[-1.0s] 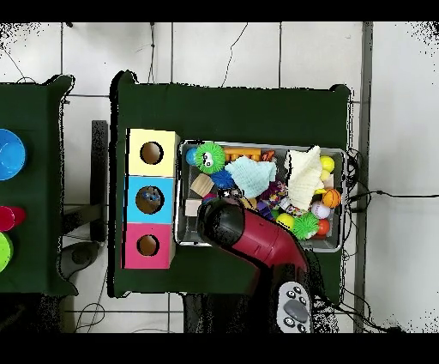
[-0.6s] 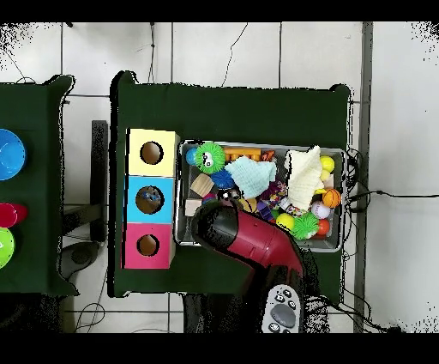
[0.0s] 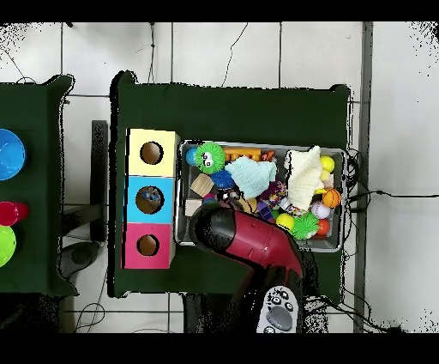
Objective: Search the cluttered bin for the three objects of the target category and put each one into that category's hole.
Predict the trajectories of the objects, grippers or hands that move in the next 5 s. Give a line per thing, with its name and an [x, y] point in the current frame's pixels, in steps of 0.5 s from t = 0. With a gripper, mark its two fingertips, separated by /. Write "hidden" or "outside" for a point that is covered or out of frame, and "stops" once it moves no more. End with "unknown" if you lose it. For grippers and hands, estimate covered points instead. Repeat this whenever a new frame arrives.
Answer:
gripper: [238, 198]/[242, 211] [244, 199]/[249, 212] [242, 201]/[248, 213] [231, 200]/[239, 211] [223, 195]/[232, 205] [225, 191]/[235, 200] [228, 186]/[239, 195] [225, 189]/[236, 197] [224, 196]/[235, 204] [228, 201]/[239, 209] [242, 204]/[253, 211]

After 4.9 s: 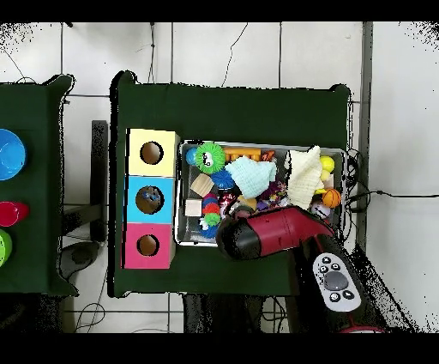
green plastic bowl: [3, 247] [5, 251] [5, 251] [5, 251] [5, 251] [4, 257] [3, 263] [3, 264] [3, 264] [5, 266] [7, 268]
gripper: [242, 204]/[253, 211] [243, 207]/[254, 214] [240, 207]/[251, 214] [240, 208]/[251, 215] [241, 209]/[252, 216] [237, 211]/[247, 218] [228, 217]/[238, 226] [222, 221]/[232, 230] [220, 224]/[231, 232] [221, 230]/[231, 238] [222, 230]/[233, 237]

